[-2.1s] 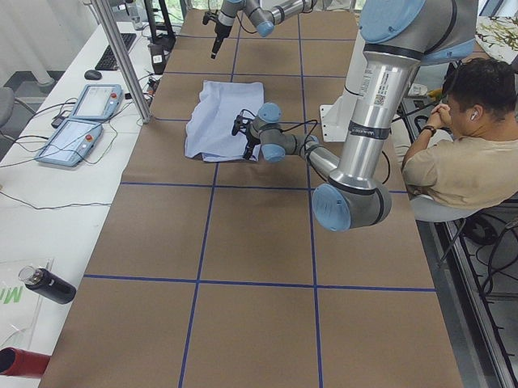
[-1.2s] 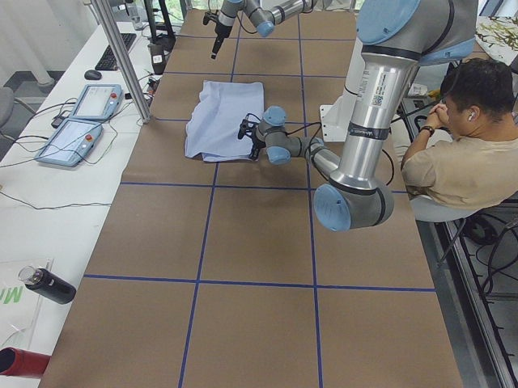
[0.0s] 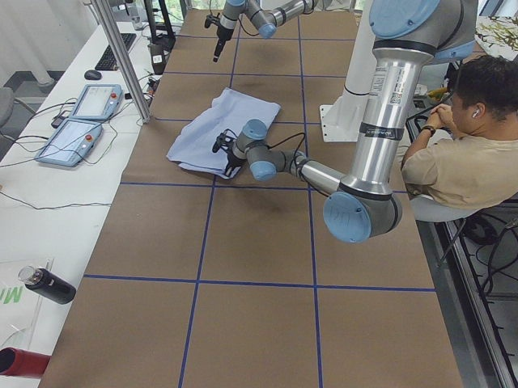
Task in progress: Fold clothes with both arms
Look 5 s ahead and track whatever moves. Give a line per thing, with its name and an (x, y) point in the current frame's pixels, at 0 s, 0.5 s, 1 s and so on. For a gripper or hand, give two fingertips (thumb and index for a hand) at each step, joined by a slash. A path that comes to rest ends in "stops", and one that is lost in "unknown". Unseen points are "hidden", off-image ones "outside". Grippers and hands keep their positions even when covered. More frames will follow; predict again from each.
light blue shirt: (222, 133) (210, 144) (206, 146) (203, 147) stops
hand on the left: (447, 113)/(443, 107) (447, 112)/(443, 106) (446, 113)/(442, 107) (445, 113)/(441, 107) (445, 113)/(440, 108) (446, 114)/(441, 108) (445, 114)/(441, 109) (443, 116)/(438, 110) (441, 117)/(435, 112) (439, 120)/(433, 115) (437, 125)/(433, 120)
hand on the right: (438, 107)/(431, 112) (438, 106)/(431, 112) (437, 106)/(430, 112) (436, 107)/(429, 112) (436, 107)/(429, 112) (436, 108)/(429, 113) (436, 109)/(429, 113) (433, 109)/(427, 112) (431, 110)/(425, 111) (419, 116)/(413, 116) (395, 127)/(388, 128)
robot's left gripper: (224, 175)/(224, 174) (166, 176)/(166, 176) (151, 165)/(153, 163) (158, 163)/(169, 150) (166, 164)/(177, 149) stops
robot's right gripper: (215, 63)/(219, 55) (217, 65)/(220, 57) (223, 72)/(227, 65) (236, 90)/(244, 84) (253, 105)/(263, 101) (254, 113)/(263, 110) (251, 119)/(260, 115) (249, 121)/(257, 117) (249, 122)/(256, 118) (248, 123)/(255, 120) (251, 123)/(251, 122)

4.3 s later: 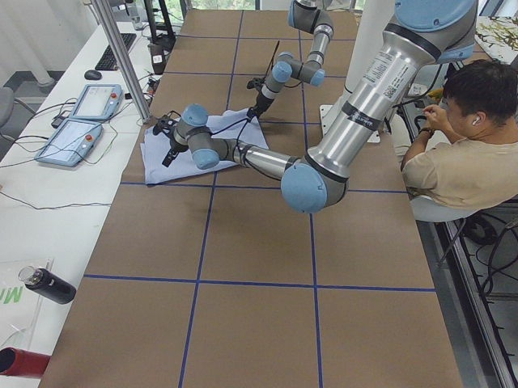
light blue shirt: (202, 148) (202, 148) (202, 148) (202, 148) (203, 147) (204, 146) (206, 145) (211, 142) (224, 135) (236, 128) (242, 125)
hand on the left: (439, 118)/(434, 112) (438, 123)/(433, 117) (436, 128)/(432, 122) (437, 126)/(434, 120) (436, 126)/(433, 121) (431, 130)/(427, 125) (427, 134)/(421, 130) (422, 137)/(415, 133) (417, 139)/(409, 135) (412, 141)/(403, 136) (412, 138)/(402, 134)
hand on the right: (430, 111)/(424, 110) (406, 122)/(400, 122) (385, 133)/(378, 133) (403, 133)/(397, 134) (412, 132)/(405, 133) (407, 131)/(400, 132) (402, 130)/(395, 130) (399, 130)/(392, 129) stops
robot's left gripper: (167, 165)/(178, 150) (167, 165)/(178, 151) (167, 164)/(179, 149) (190, 155)/(198, 137) (239, 152)/(241, 132) (265, 155)/(261, 137) (267, 156)/(262, 143) (266, 154)/(262, 143) (265, 141)/(265, 141) (282, 120)/(282, 120) (299, 106)/(299, 105)
robot's right gripper: (248, 122)/(256, 119) (249, 123)/(253, 121) (251, 122)/(251, 122) (251, 120)/(252, 120) (251, 119)/(252, 119) (251, 116)/(252, 116) (251, 115)/(252, 115) (251, 115)/(252, 115) (256, 111)/(257, 110) (284, 95)/(284, 95) (299, 83)/(300, 83)

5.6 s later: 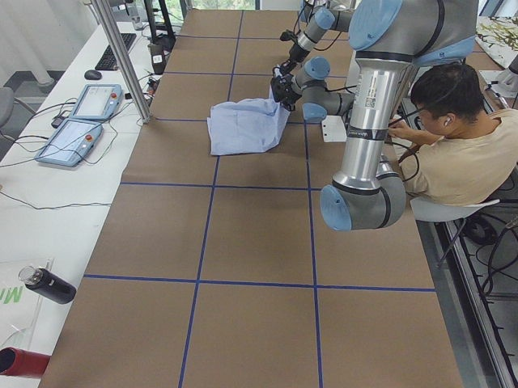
light blue shirt: (249, 123) (242, 127) (234, 130) (230, 129) stops
hand on the left: (413, 133)/(402, 129) (421, 133)/(414, 128) (429, 133)/(424, 127) (429, 132)/(424, 126) (429, 132)/(424, 126) outside outside outside outside (443, 122)/(438, 117) (441, 121)/(436, 115)
hand on the right: (392, 129)/(386, 131) (390, 130)/(384, 131) (388, 130)/(383, 132) (385, 130)/(379, 131) (384, 129)/(377, 131) outside outside outside outside (433, 123)/(427, 125) (411, 127)/(404, 128)
robot's left gripper: (279, 104)/(279, 104) (242, 113)/(242, 113) (222, 129)/(222, 129) (209, 140)/(209, 140) (200, 143)/(203, 131) (199, 151)/(208, 136) (195, 180)/(212, 166) (210, 242)/(225, 219) (234, 275)/(242, 247) (246, 281)/(252, 251) (237, 277)/(246, 248)
robot's right gripper: (277, 81)/(278, 81) (250, 85)/(251, 85) (224, 102)/(225, 102) (216, 106)/(217, 106) (207, 100)/(214, 94) (213, 67)/(219, 58) (235, 27)/(235, 18) (259, 2)/outside (271, 0)/outside (275, 3)/outside (280, 3)/outside

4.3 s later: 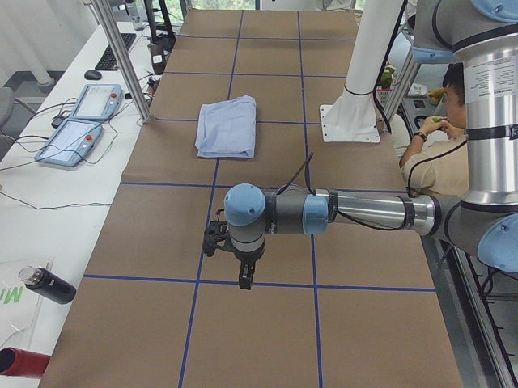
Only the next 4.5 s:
hand on the right: (443, 121)/(437, 124) (421, 125)/(415, 127) (399, 129)/(392, 130) (389, 134)/(382, 136) (384, 137)/(378, 141) outside outside (448, 118)/(443, 120) stops
robot's left gripper: (247, 283)/(253, 254) (239, 277)/(247, 249) (237, 277)/(246, 248) (236, 276)/(246, 248) (236, 275)/(246, 246) (236, 274)/(246, 246) (237, 277)/(246, 249) (248, 285)/(255, 256) (253, 289)/(259, 260) (252, 289)/(259, 260)

